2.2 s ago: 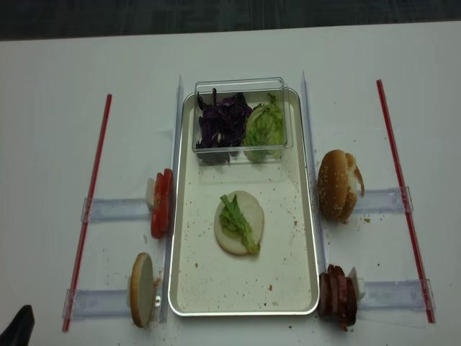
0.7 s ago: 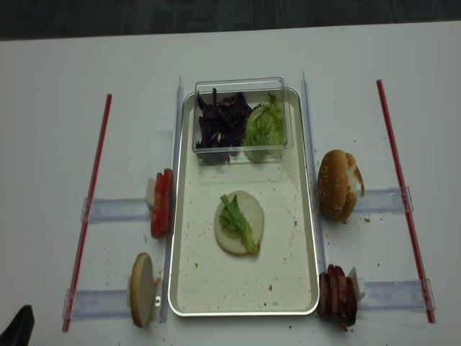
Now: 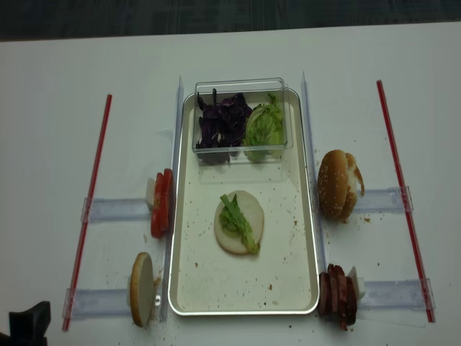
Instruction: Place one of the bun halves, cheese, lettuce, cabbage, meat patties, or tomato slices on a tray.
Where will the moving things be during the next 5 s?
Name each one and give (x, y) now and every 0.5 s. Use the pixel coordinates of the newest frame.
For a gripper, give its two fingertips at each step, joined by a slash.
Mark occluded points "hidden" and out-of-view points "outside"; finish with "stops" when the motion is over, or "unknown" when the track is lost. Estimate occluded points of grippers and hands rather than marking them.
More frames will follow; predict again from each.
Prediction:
black robot gripper: outside outside (16, 320)/(71, 316) (21, 255)/(75, 252) (45, 217)/(97, 217) (75, 186)/(124, 190) (139, 187)/(188, 192) (148, 193)/(194, 195) (156, 199)/(194, 202) (159, 199)/(184, 201) (162, 200)/(173, 201)

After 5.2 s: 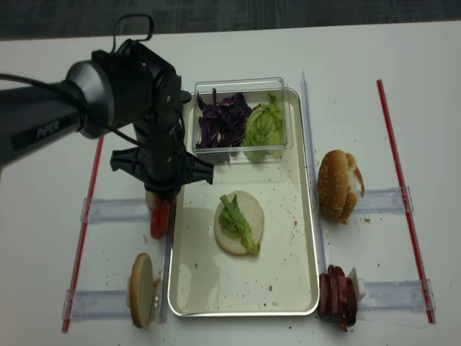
red tomato slice: (166, 200) (165, 194) (170, 187) (197, 198) (223, 210) (244, 220) (238, 224) (235, 227) stops
black robot gripper: (163, 200)/(170, 200) (161, 193)/(169, 194) (166, 186)/(174, 188) (192, 197)/(200, 200) (218, 207)/(226, 211) (236, 216)/(248, 221) (225, 219)/(250, 226) (215, 220)/(250, 228) (211, 211)/(249, 220) (211, 189)/(250, 199) (155, 182)/(197, 201)

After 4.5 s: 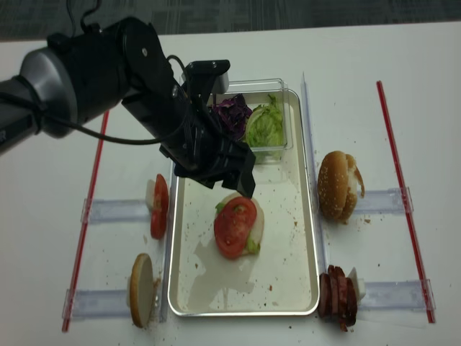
black robot gripper: (211, 188)/(250, 198) (154, 182)/(196, 201) (136, 183)/(179, 195) (70, 179)/(116, 179) (41, 199)/(88, 195) (35, 218)/(84, 215) outside outside outside (0, 307)/(26, 305) (0, 306)/(24, 306)

